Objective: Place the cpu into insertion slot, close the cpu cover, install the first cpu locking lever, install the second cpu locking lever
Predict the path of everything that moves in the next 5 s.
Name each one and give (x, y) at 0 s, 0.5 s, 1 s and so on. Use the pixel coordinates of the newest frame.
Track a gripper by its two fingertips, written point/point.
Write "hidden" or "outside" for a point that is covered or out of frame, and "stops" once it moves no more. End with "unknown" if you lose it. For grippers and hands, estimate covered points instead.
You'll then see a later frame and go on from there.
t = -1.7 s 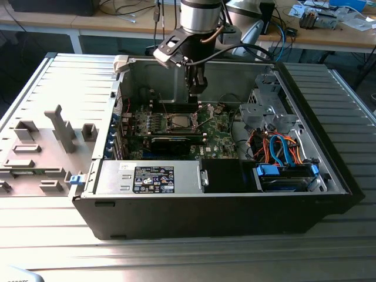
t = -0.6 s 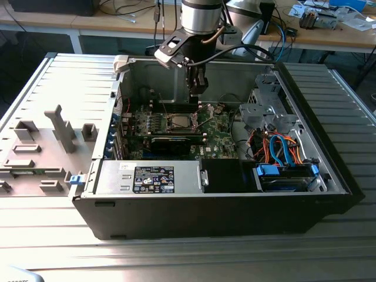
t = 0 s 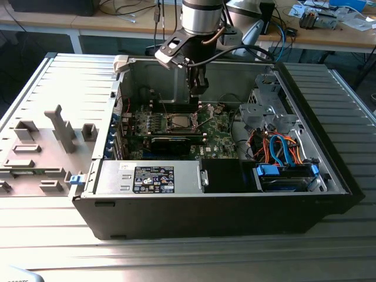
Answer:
gripper: (193, 103)/(193, 103) (194, 103)/(194, 103) (194, 104)/(194, 104) (196, 106)/(196, 106) (201, 106)/(201, 106) (204, 106)/(204, 106) (205, 106)/(205, 106) (209, 108)/(209, 108) (218, 108)/(217, 107) stops

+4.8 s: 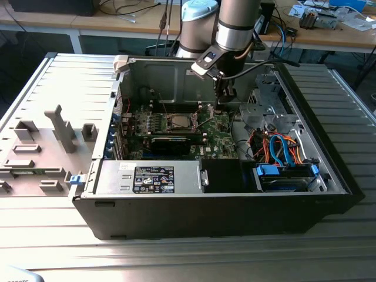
metal CPU socket cover: (204, 115) (203, 115) (203, 114) (201, 114) (200, 113) (200, 113) (200, 113) (199, 112) stops
gripper: (219, 109)/(219, 109) (217, 110)/(217, 110) (215, 110)/(215, 110) (213, 110)/(213, 110) (211, 110)/(211, 110) (211, 110)/(211, 110) (210, 110)/(210, 110) (209, 110)/(209, 110) (207, 110)/(207, 110) stops

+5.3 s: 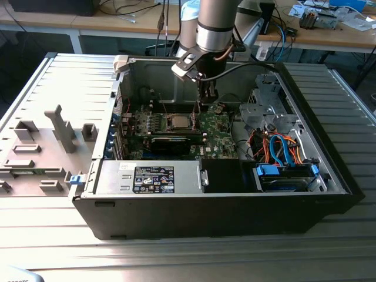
metal CPU socket cover: (196, 112) (196, 112) (190, 115) (181, 121) stops
gripper: (203, 110)/(203, 110) (203, 110)/(203, 110) (201, 110)/(201, 110) (199, 110)/(199, 110) (198, 110)/(198, 110) (196, 110)/(196, 110) (195, 110)/(195, 110) (194, 110)/(194, 110) (192, 110)/(192, 110) stops

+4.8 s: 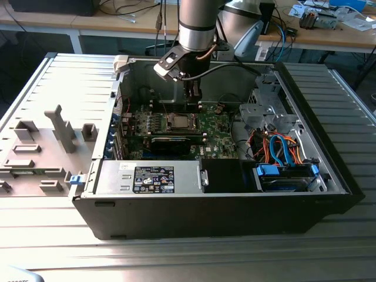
gripper: (190, 110)/(190, 110) (188, 110)/(188, 110) (187, 111)/(187, 111) (186, 112)/(186, 112) (186, 112)/(186, 112) (185, 113)/(185, 113) (183, 114)/(183, 113) (180, 116)/(180, 116) (176, 118)/(176, 118) stops

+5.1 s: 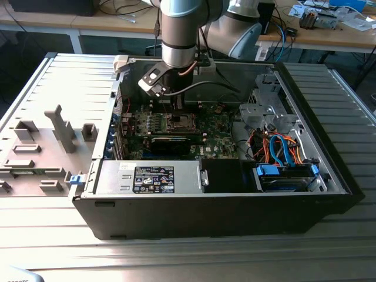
gripper: (176, 120)/(176, 120) (176, 120)/(176, 120) (180, 119)/(180, 119) (183, 118)/(183, 118) (183, 115)/(183, 115) stops

